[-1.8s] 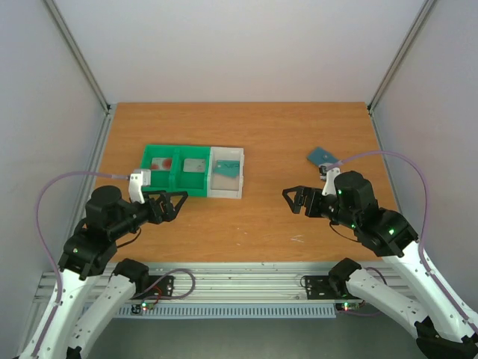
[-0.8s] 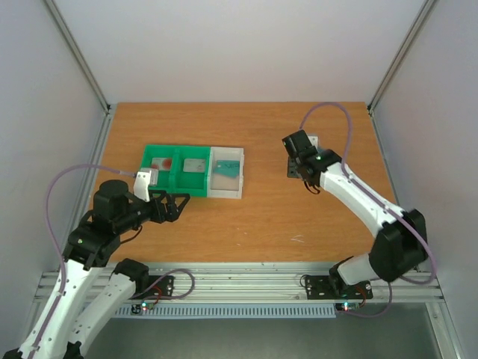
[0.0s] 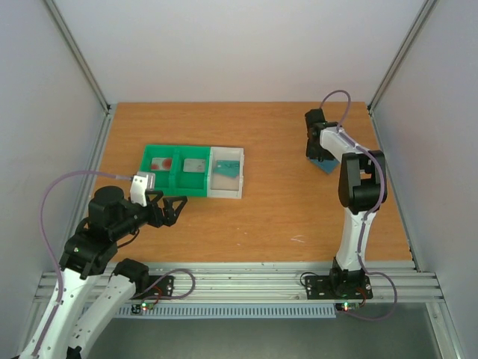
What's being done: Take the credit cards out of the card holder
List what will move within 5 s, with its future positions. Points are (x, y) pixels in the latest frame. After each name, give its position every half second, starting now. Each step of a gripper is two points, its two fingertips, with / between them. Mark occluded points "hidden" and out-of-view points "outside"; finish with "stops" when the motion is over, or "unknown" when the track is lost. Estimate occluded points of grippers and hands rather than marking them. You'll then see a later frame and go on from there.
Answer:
blue card holder: (323, 160) (324, 160) (311, 172) (295, 185) (276, 206) (259, 227) (248, 241) (248, 239) (244, 235) (245, 231) (248, 228)
robot's left gripper: (165, 192)/(187, 199) (165, 192)/(187, 199) (161, 192)/(185, 198) (161, 193)/(185, 199) (164, 194)/(186, 201) (169, 196)/(189, 200) (181, 201)/(194, 201) (205, 215)/(213, 215) (222, 226)/(229, 227) (228, 233)/(234, 233) (238, 238)/(238, 238)
robot's right gripper: (317, 157)/(327, 154) (318, 156)/(328, 154) (311, 169)/(321, 168) (290, 188)/(299, 185) (269, 207)/(279, 202) (249, 233)/(255, 224) (248, 242)/(255, 232) (255, 239)/(264, 235) (248, 243)/(257, 242) (247, 237)/(256, 236) (248, 234)/(256, 234)

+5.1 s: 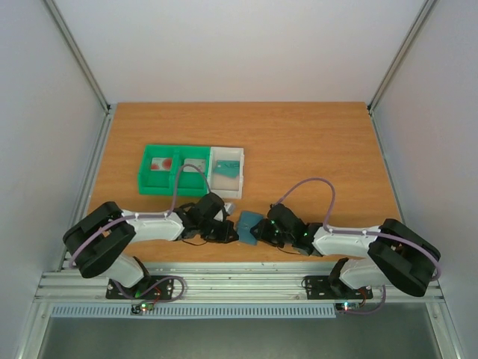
blue card holder: (249, 228) (248, 229) (240, 233) (239, 238) (242, 239) (243, 239) (243, 238) (245, 238) stops
robot's left gripper: (239, 239)/(239, 239) (238, 239)/(241, 239) (234, 225)/(243, 226) (234, 232)/(244, 232) (235, 236)/(243, 237) (238, 239)/(245, 239) (239, 238)/(239, 238) (236, 237)/(236, 237) (236, 232)/(236, 232) stops
robot's right gripper: (250, 234)/(256, 234) (251, 235)/(253, 234) (244, 238)/(246, 237) (243, 242)/(245, 242) (246, 242)/(247, 242) (247, 243)/(248, 242) (246, 242)/(248, 242) (248, 242)/(250, 241) (254, 245)/(265, 240) (244, 246)/(259, 238) (245, 246)/(261, 238)

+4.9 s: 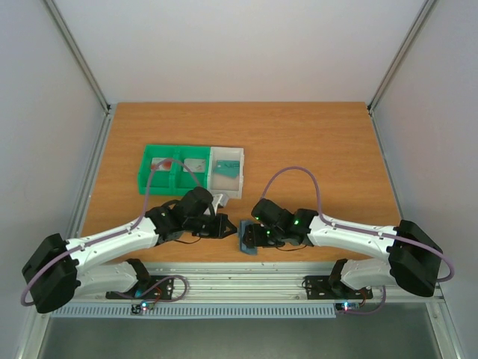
robot's left gripper: (237, 231)/(237, 231) (234, 232)/(234, 232) (227, 234)/(227, 234) (217, 236)/(219, 236) (210, 235)/(220, 234) (212, 236)/(221, 233) (215, 237)/(223, 234) (219, 238)/(228, 235) (222, 237)/(231, 235) (227, 235)/(231, 234) (232, 230)/(232, 229)
robot's right gripper: (244, 247)/(260, 238) (255, 245)/(271, 237) (271, 242)/(279, 238) (273, 245)/(274, 244) (260, 238)/(267, 234) (238, 237)/(245, 232) (243, 239)/(249, 235) (250, 244)/(254, 242) (250, 243)/(251, 242) (247, 242)/(248, 242) (244, 243)/(246, 242)

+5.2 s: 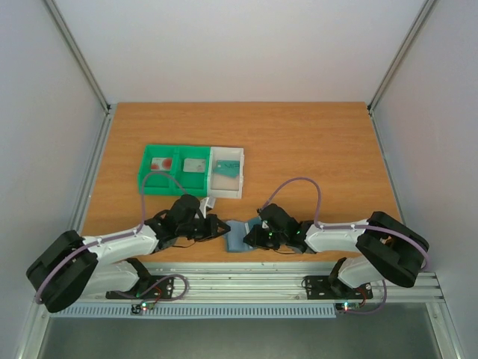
robot's left gripper: (231, 230)/(231, 230) (227, 232)/(232, 230) (222, 232)/(232, 230) (224, 231)/(236, 228) (224, 234)/(237, 230) (227, 233)/(239, 228) (234, 233)/(245, 228) (237, 234)/(247, 229) (230, 232)/(242, 227) (233, 235)/(245, 229) (235, 234)/(246, 228)
robot's right gripper: (244, 243)/(247, 242) (245, 244)/(245, 243) (241, 243)/(241, 243) (241, 243)/(242, 243) (241, 243)/(242, 243) (241, 243)/(242, 243) (245, 243)/(247, 243) (254, 242)/(258, 241) (249, 244)/(252, 243) stops

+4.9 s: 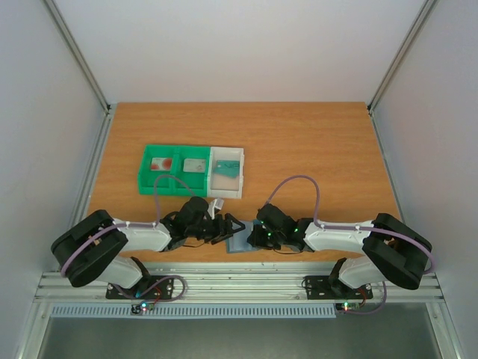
blue card holder: (246, 236) (246, 236) (247, 236) (252, 236) (250, 236) (250, 235) (249, 235) (249, 234) (252, 235) (257, 234) (257, 234)
robot's left gripper: (235, 234)/(246, 228) (238, 237)/(250, 231) (244, 233)/(255, 227) (243, 233)/(255, 228) (235, 232)/(249, 228) (236, 235)/(250, 231) (236, 236)/(250, 232) (245, 235)/(257, 231) (248, 234)/(258, 230) (256, 231)/(262, 229) (266, 225)/(268, 225)
robot's right gripper: (248, 243)/(251, 242) (248, 242)/(250, 242) (249, 243)/(252, 242) (255, 242)/(259, 241) (253, 243)/(255, 242) (252, 243)/(254, 242) (252, 243)/(254, 242) (250, 242)/(252, 241) (255, 243)/(260, 241) (265, 241)/(273, 239) (276, 238)/(286, 235)

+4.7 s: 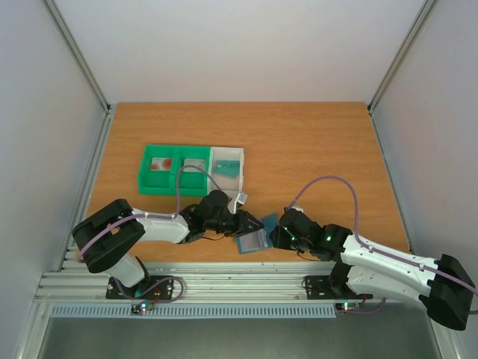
blue card holder: (258, 234) (256, 235) (255, 235) (249, 237) stops
robot's left gripper: (261, 229)/(264, 227) (271, 224)/(273, 223) (243, 230)/(255, 229) (229, 232)/(244, 228) (229, 239)/(244, 235) (229, 240)/(245, 236) (234, 239)/(247, 235) (239, 240)/(246, 238) (243, 239)/(246, 237) (247, 237)/(250, 236) (247, 237)/(251, 236)
robot's right gripper: (270, 240)/(279, 237) (278, 237)/(288, 234) (276, 237)/(282, 235) (269, 245)/(271, 245) (267, 247)/(269, 246) (267, 246)/(269, 246) (268, 247)/(270, 246) (267, 247)/(271, 245) (263, 244)/(273, 239) (249, 250)/(260, 242) (249, 250)/(259, 242)

